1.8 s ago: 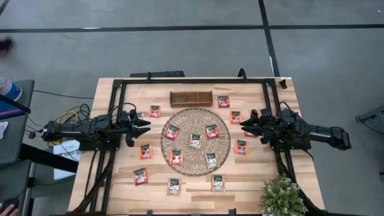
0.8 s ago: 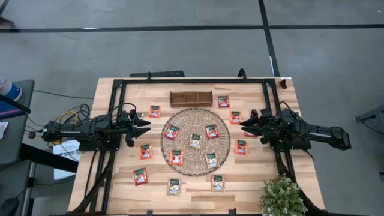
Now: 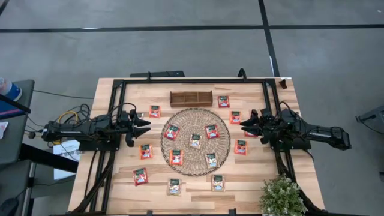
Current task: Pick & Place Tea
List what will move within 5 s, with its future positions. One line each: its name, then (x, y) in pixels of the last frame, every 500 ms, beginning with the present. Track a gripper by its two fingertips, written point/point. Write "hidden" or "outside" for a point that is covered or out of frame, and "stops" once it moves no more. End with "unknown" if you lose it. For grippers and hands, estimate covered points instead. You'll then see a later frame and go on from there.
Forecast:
robot's right gripper: (241, 128)/(240, 124) (241, 128)/(240, 124) (243, 123)/(241, 120) (246, 111)/(247, 107) (234, 100)/(235, 95) (230, 100)/(230, 95) (229, 106)/(231, 95) (228, 107)/(233, 94) (229, 111)/(233, 98) (222, 107)/(224, 95) (218, 104)/(220, 93)

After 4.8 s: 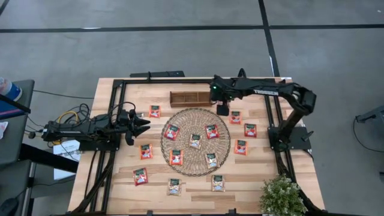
robot's right gripper: (217, 106)/(218, 95) (222, 100)/(224, 90) (222, 103)/(224, 94) (221, 101)/(223, 92) (222, 102)/(225, 93) (223, 102)/(226, 94) (225, 102)/(227, 96) (226, 101)/(227, 98) (226, 102)/(226, 102) (225, 104)/(225, 104) (222, 108)/(223, 106)

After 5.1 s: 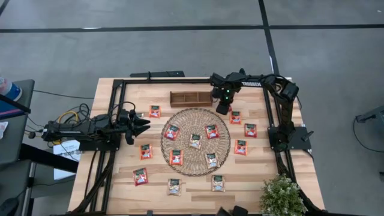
red tea bag: (226, 106) (226, 106) (226, 106) (226, 106) (226, 106) (226, 106) (226, 105) (226, 104) (226, 100) (227, 96) (222, 91)
robot's right gripper: (223, 109)/(224, 107) (221, 102)/(221, 98) (222, 102)/(223, 96) (223, 103)/(224, 97) (224, 102)/(225, 97) (225, 104)/(227, 99) (225, 102)/(227, 100) (226, 101)/(226, 101) (226, 96)/(226, 96) (226, 91)/(226, 91) (223, 87)/(223, 87)

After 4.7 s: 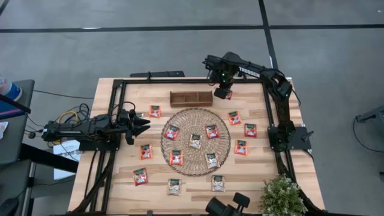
red tea bag: (226, 94) (218, 89) (209, 89) (204, 90) (204, 92) stops
robot's right gripper: (226, 90)/(226, 90) (218, 85)/(218, 85) (209, 86)/(209, 86) (205, 84)/(205, 84) (206, 87)/(206, 87) (206, 90)/(206, 90) (207, 92)/(207, 92) (206, 92)/(206, 92) (207, 92)/(207, 92) stops

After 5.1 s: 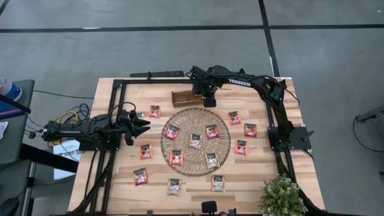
robot's right gripper: (206, 95)/(206, 95) (206, 97)/(205, 92) (208, 86)/(209, 79) (220, 102)/(222, 98) (218, 116)/(218, 111) (237, 120)/(238, 116) (246, 127)/(248, 122) (250, 128)/(253, 122) stops

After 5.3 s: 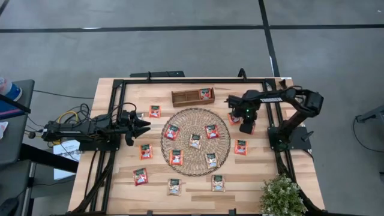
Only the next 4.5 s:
red tea bag: (249, 127) (253, 124) (243, 113) (221, 97) (206, 88) (203, 89) (205, 93) (207, 95) stops
robot's right gripper: (249, 124)/(249, 124) (255, 122)/(255, 122) (248, 108)/(248, 108) (227, 93)/(227, 93) (212, 82)/(212, 82) (208, 84)/(208, 84) (208, 88)/(208, 88) (208, 91)/(208, 91) (210, 93)/(210, 93) (209, 97)/(209, 97)

